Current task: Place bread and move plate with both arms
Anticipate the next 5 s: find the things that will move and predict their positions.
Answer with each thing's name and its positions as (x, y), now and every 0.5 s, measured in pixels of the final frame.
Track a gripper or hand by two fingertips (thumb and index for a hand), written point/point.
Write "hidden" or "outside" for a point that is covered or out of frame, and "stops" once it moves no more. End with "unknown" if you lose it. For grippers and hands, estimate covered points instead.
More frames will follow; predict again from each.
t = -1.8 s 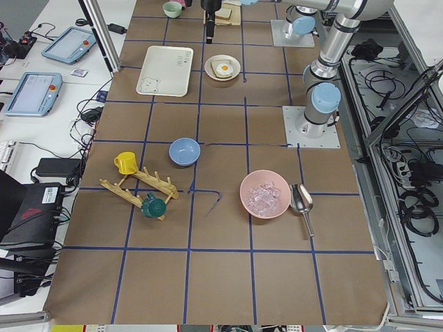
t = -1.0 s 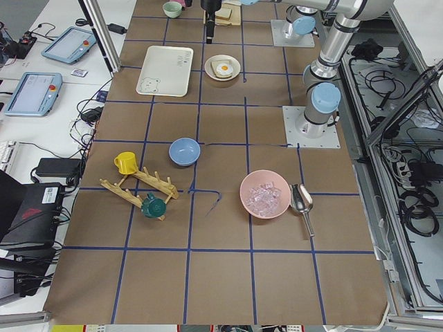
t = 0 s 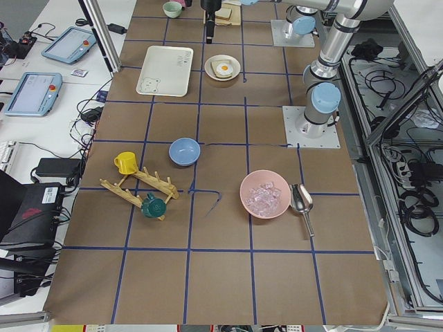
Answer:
robot's right gripper: outside outside outside outside outside outside outside (208, 4)/outside (210, 11)/(214, 3) (210, 16)/(214, 8) (211, 17)/(214, 10)

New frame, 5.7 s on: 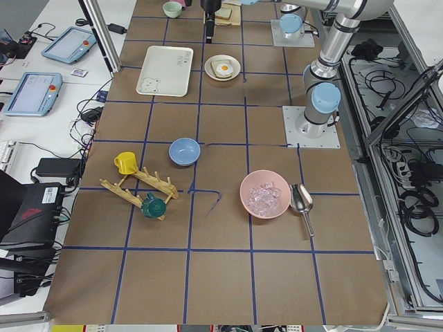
plain bread slice: (222, 13) (222, 13) (222, 13) (221, 11) (220, 11) (222, 24) (227, 43) (228, 54) (225, 61) (223, 63) (221, 65)
robot's right gripper: (213, 16)/(215, 11) (213, 16)/(215, 13) (214, 14)/(214, 13) (213, 9)/(213, 8) (212, 2)/(212, 1) (213, 16)/(214, 15) (222, 38)/(222, 37) (223, 50)/(223, 50) (220, 54)/(220, 54) (215, 58)/(215, 58) (211, 61)/(214, 57)

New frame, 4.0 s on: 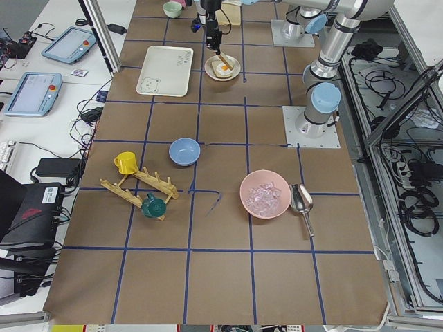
robot's left gripper: (209, 44)/(209, 30) (209, 44)/(209, 30) (209, 44)/(209, 30) (209, 44)/(209, 30) (209, 44)/(209, 30) (210, 44)/(209, 30) (210, 44)/(209, 30) (209, 45)/(209, 31) (207, 51)/(206, 37) (204, 67)/(205, 54) (215, 80)/(216, 67)
robot's right gripper: (220, 54)/(220, 54) (215, 58)/(215, 58) (211, 61)/(214, 57) (204, 46)/(211, 37) (207, 25)/(213, 16) (212, 18)/(213, 9) (211, 10)/(212, 2) (213, 6)/outside (212, 3)/outside outside outside

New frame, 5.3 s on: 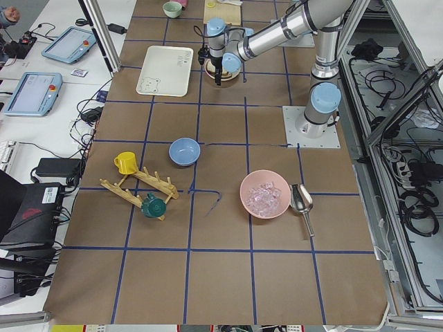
plain bread slice: (219, 66) (219, 66) (219, 65) (217, 65) (209, 62) (192, 60) (173, 59) (161, 60) (160, 63) stops
round cream plate: (222, 68) (222, 68) (221, 68) (220, 68) (212, 64) (196, 62) (177, 61) (165, 62) (164, 66) stops
bread slice topped with fried egg: (222, 68) (222, 68) (221, 68) (220, 68) (212, 65) (196, 63) (177, 62) (165, 63) (164, 67) stops
human hand: (16, 10)/(19, 15) (50, 12)/(54, 16) (61, 12)/(66, 15) (57, 10)/(62, 12) outside outside outside outside outside outside outside
robot's left gripper: (220, 85)/(221, 73) (221, 87)/(222, 76) (220, 85)/(221, 80) (219, 81)/(219, 80) (213, 77)/(213, 76) (202, 70)/(201, 70) (180, 70)/(180, 70) (165, 75)/(165, 75) (165, 80)/(165, 79) (165, 77)/(165, 65) (182, 55)/(182, 39)

